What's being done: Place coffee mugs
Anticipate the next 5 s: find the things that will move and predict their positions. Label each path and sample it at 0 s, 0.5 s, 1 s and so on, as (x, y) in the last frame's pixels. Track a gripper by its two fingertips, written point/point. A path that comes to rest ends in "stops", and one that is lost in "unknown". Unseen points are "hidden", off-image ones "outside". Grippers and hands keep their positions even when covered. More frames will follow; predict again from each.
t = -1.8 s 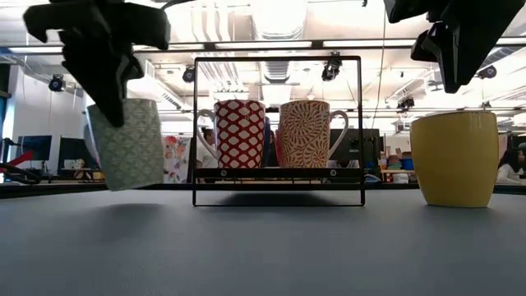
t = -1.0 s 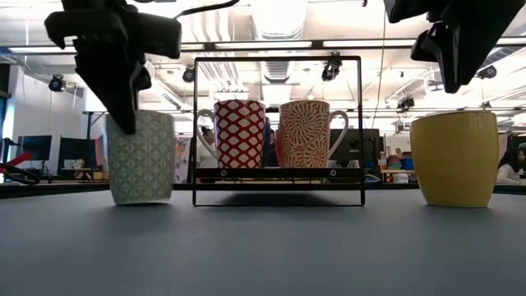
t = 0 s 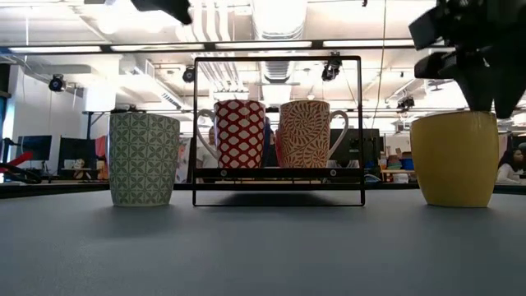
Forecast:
yellow mug: (455, 159) (469, 155) (411, 111) (388, 115) (365, 119) (351, 120) (344, 119) (341, 118) (337, 116) (326, 112) (322, 112)
black wire rack: (279, 136) (279, 136) (279, 136) (279, 136) (279, 136) (275, 135) (270, 135) stops
robot's left gripper: (191, 29)/(190, 17) outside outside (175, 3)/outside (162, 7)/outside (149, 3)/outside (142, 3)/outside stops
robot's right gripper: (502, 118)/(484, 121) (499, 136)/(498, 136) (432, 90)/(432, 90) (391, 92)/(391, 92) (370, 99)/(370, 99) (357, 102)/(357, 102) (352, 97)/(352, 97) (352, 95)/(352, 96) (358, 98)/(358, 99) (345, 95)/(345, 95) (343, 94)/(342, 94)

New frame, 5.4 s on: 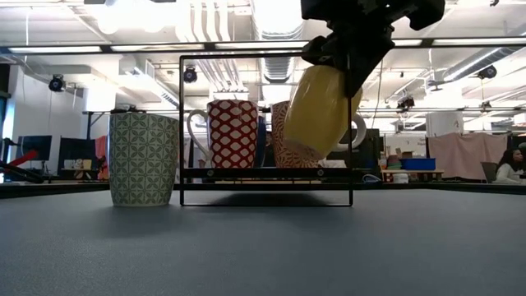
green patterned mug: (143, 159) (143, 159) (143, 159) (143, 159) (143, 159) (143, 159) (143, 159) (140, 155) (136, 150) (137, 145) (154, 136)
yellow mug: (323, 113) (323, 118) (324, 121) (309, 122) (292, 123) stops
robot's left gripper: (142, 2)/outside (142, 2)/outside (142, 2)/outside (142, 2)/outside (142, 2)/outside (125, 44)/(122, 36) (131, 106)/(126, 108) (143, 117)/(137, 119) (136, 132)/(136, 132) (140, 113)/(140, 113) (161, 104)/(161, 104)
robot's right gripper: (343, 95)/(343, 95) (342, 104)/(342, 104) (343, 101)/(337, 103) (329, 84)/(325, 85) (324, 76)/(321, 77) (350, 52)/(347, 53) (380, 23)/(377, 26) (401, 20)/(397, 24) (398, 21)/(394, 25) stops

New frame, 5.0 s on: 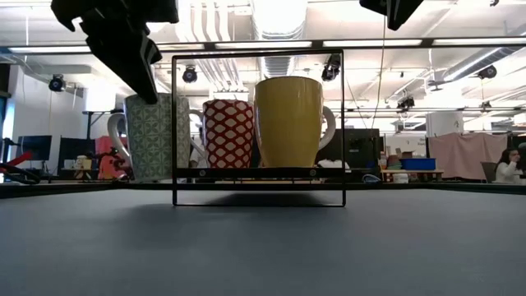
green patterned mug: (154, 136) (165, 113) (181, 111) (201, 113) (209, 111) (218, 107) (223, 109) (228, 111) (229, 113) (228, 116) (228, 118)
yellow mug: (292, 123) (292, 123) (296, 122) (310, 122) stops
black wire rack: (259, 133) (259, 133) (264, 133) (279, 132) stops
red and white patterned mug: (224, 134) (224, 134) (227, 134) (238, 133) (242, 134) stops
robot's left gripper: (161, 104)/(161, 104) (168, 80)/(168, 80) (185, 74)/(185, 74) (200, 80)/(200, 80) (207, 75)/(207, 75) (218, 64)/(218, 64) (234, 71)/(234, 71) (229, 74)/(229, 74) (229, 83)/(229, 83) (228, 86)/(228, 85) (227, 88)/(227, 87)
robot's right gripper: (397, 22)/(393, 25) (397, 22)/(393, 26) (397, 22)/(393, 25) (401, 30)/(397, 33) (409, 46)/(405, 49) stops

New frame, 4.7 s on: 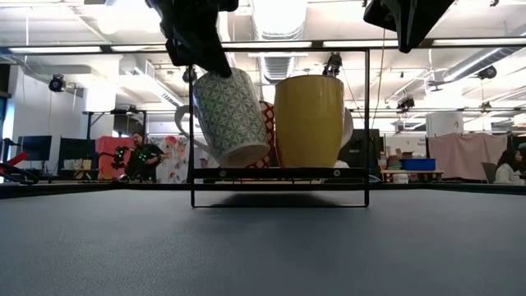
robot's left gripper: (226, 89)/(226, 88) (230, 85)/(230, 84) (232, 84)/(233, 79) (235, 79)/(236, 76) (240, 79)/(241, 75) (245, 86)/(246, 83) (252, 90)/(254, 87) (252, 92)/(254, 90) (232, 71)/(233, 70) (190, 39)/(191, 37) (138, 50)/(139, 48)
robot's right gripper: (409, 46)/(405, 49) (409, 46)/(405, 49) (410, 46)/(405, 49) (410, 46)/(405, 49) (410, 46)/(405, 49) (411, 46)/(406, 49) (411, 46)/(406, 49) (411, 46)/(406, 49) (411, 45)/(406, 48) (409, 50)/(405, 52) (433, 56)/(430, 59)

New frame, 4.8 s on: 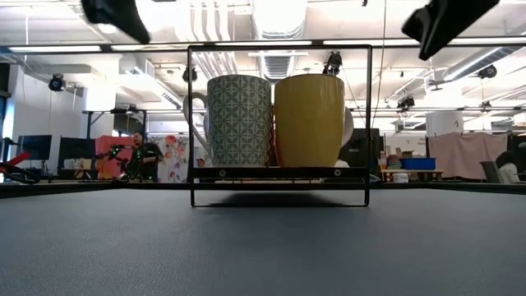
robot's left gripper: (153, 45)/(154, 43) (133, 57)/(133, 55) (137, 67)/(136, 64) (139, 84)/(139, 81) (134, 109)/(132, 106) (133, 101)/(131, 99) (135, 71)/(132, 69) (135, 74)/(133, 72) (136, 80)/(134, 78) (137, 84)/(134, 82) (137, 84)/(134, 83)
robot's right gripper: (426, 50)/(423, 53) (436, 76)/(433, 79) (418, 94)/(415, 97) (420, 113)/(417, 115) stops

